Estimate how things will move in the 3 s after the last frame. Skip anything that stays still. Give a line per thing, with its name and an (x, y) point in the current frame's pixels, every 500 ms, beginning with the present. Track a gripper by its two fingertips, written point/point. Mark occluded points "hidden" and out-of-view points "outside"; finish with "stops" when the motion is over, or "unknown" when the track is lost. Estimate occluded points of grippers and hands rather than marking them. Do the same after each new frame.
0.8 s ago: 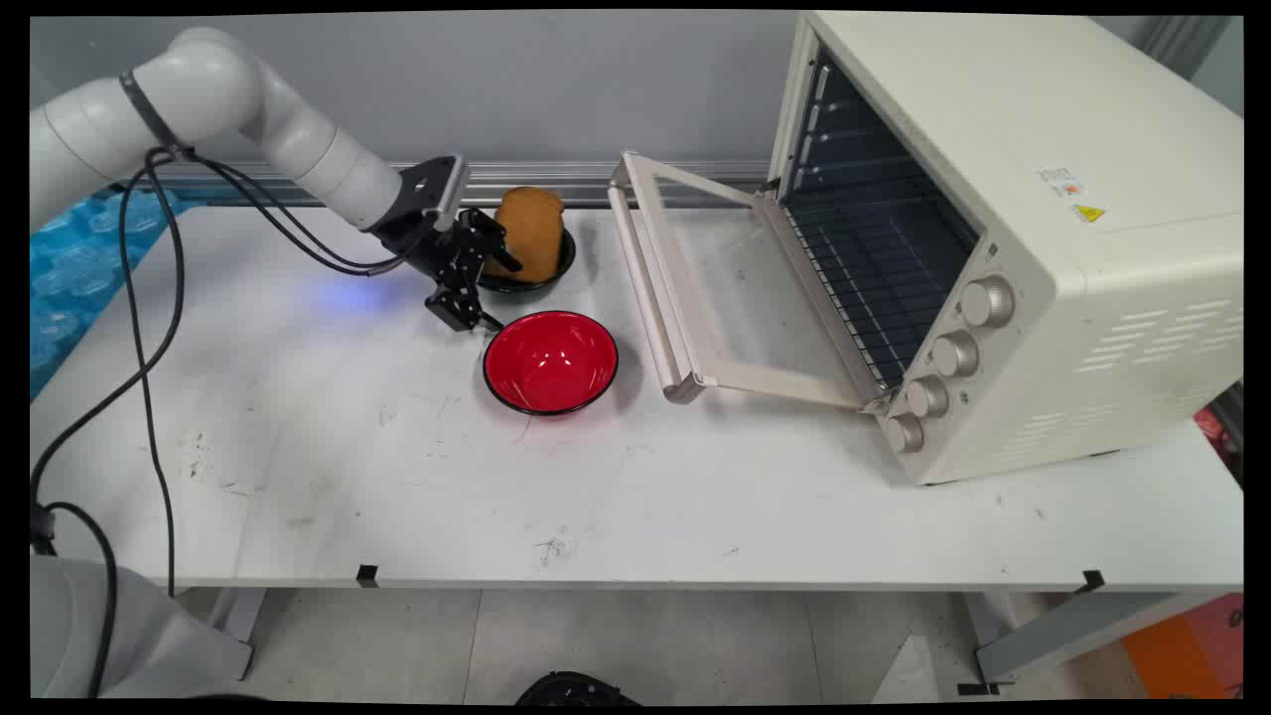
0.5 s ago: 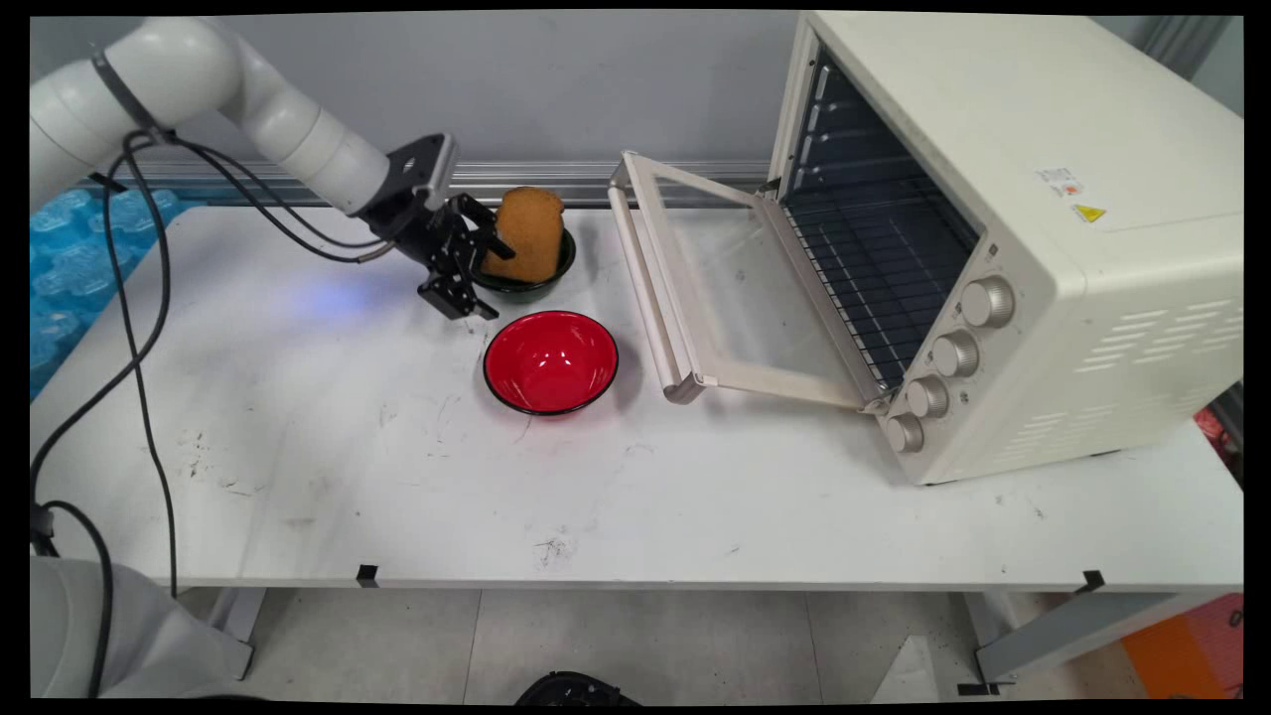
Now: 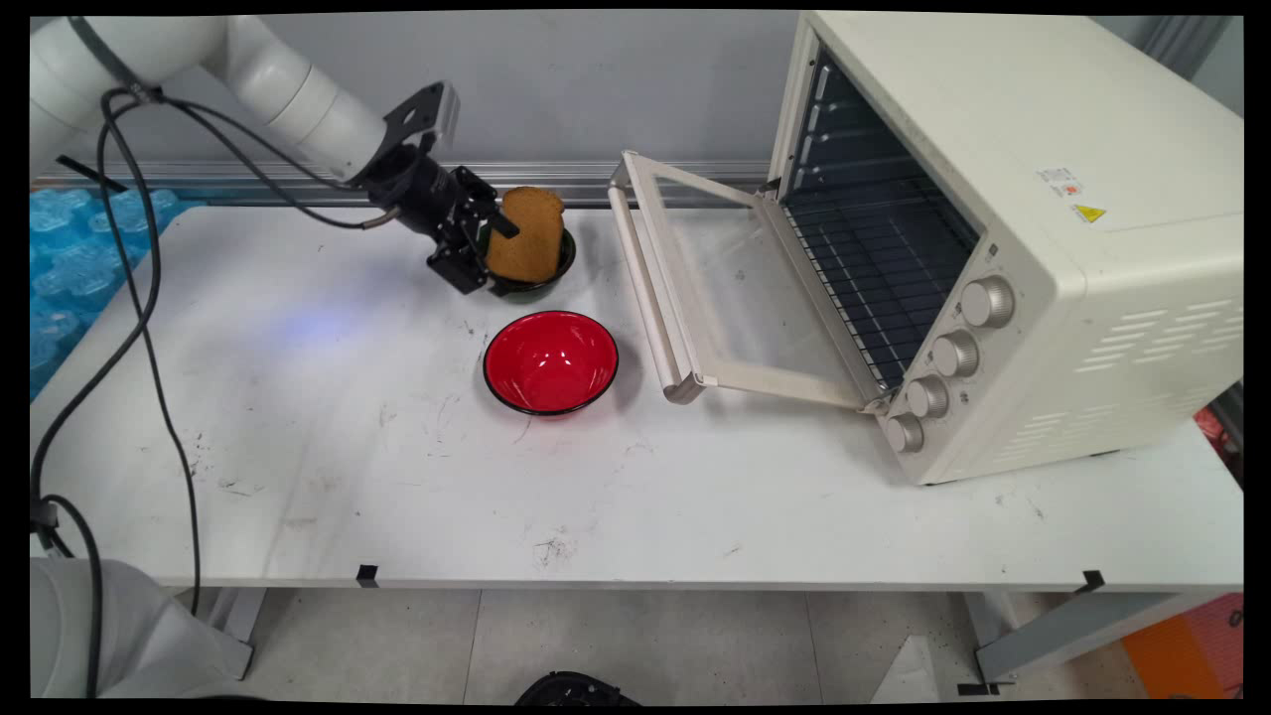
oven door with glass window: (735, 282) (735, 282) (735, 282) (735, 282) (739, 273) (755, 256) (778, 237)
black robot gripper: (516, 230)/(500, 290) (552, 223)/(545, 275) (585, 240)/(583, 278) (619, 258)/(620, 281) (636, 252)/(634, 267) (660, 222)/(654, 236) (695, 186)/(689, 200)

